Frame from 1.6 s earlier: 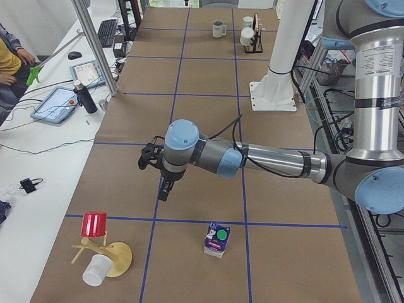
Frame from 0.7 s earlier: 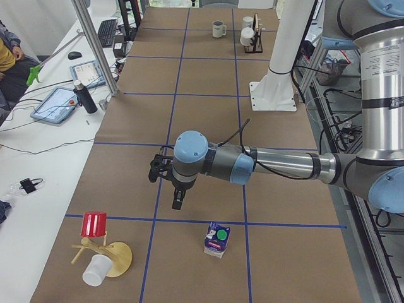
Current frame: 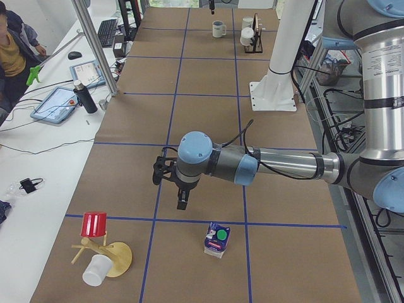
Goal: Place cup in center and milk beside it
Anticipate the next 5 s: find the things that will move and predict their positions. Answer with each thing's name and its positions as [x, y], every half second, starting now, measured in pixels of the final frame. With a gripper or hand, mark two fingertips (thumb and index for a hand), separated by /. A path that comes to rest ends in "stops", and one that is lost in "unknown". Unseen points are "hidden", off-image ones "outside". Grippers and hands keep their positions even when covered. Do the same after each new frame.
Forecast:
white mug: [218, 29] [218, 29] [218, 29] [218, 28] [212, 23] [197, 43] [178, 76] [168, 92] stops
left gripper: [181, 209]/[182, 205] [180, 207]/[182, 204] [180, 206]/[181, 202] [179, 205]/[181, 201] [179, 205]/[181, 201] [179, 203]/[181, 199] [179, 201]/[181, 197] [181, 207]/[184, 204] [198, 232]/[201, 226] [209, 249]/[214, 242] [211, 250]/[215, 242]
right gripper: [212, 15]/[213, 13] [213, 18]/[214, 17] [213, 22]/[215, 20] [213, 24]/[215, 23] [209, 17]/[210, 16] [195, 37]/[197, 35] [177, 70]/[179, 67] [168, 85]/[170, 83] [163, 79]/[167, 75] [160, 75]/[166, 69] [161, 75]/[166, 69]
human hand on the right: [41, 54]/[45, 56] outside outside outside outside outside [30, 37]/[33, 43] [8, 13]/[7, 18] [27, 44]/[29, 46] [37, 58]/[40, 59] [27, 40]/[28, 37]
human hand on the left: outside outside outside outside outside outside [9, 64]/[9, 68] outside outside [24, 50]/[29, 55] [18, 34]/[23, 37]

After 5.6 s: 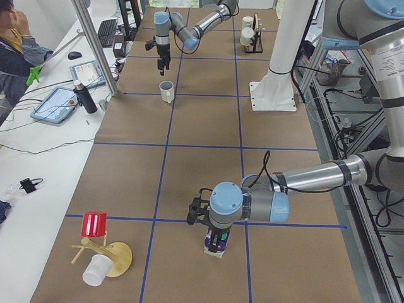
blue and white milk carton with green cap: [217, 240] [194, 201] [172, 162] [153, 126] [156, 115] [160, 103] [162, 97] [162, 97] [162, 97] [162, 97] hidden
left gripper: [213, 251]/[216, 243] [188, 206]/[192, 199] [164, 161]/[168, 154] [143, 119]/[148, 114] [148, 106]/[152, 101] [153, 93]/[156, 89] [157, 96]/[159, 92] [158, 114]/[160, 109] [151, 154]/[154, 149] [146, 178]/[150, 173] [146, 170]/[150, 165]
right gripper: [162, 75]/[167, 69] [163, 65]/[168, 61] [164, 56]/[169, 52] [165, 47]/[171, 44] [170, 44]/[174, 41] [174, 40]/[178, 38] [176, 36]/[179, 34] [175, 32]/[177, 30] [176, 21]/[179, 19] [177, 14]/[179, 12] [177, 15]/[179, 13]

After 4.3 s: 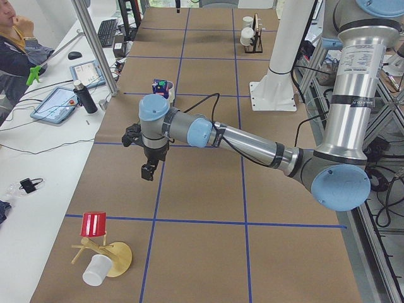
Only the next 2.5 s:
left gripper: [146, 180]/[150, 175] [146, 173]/[150, 168] [146, 166]/[150, 161] [147, 160]/[151, 156] stops

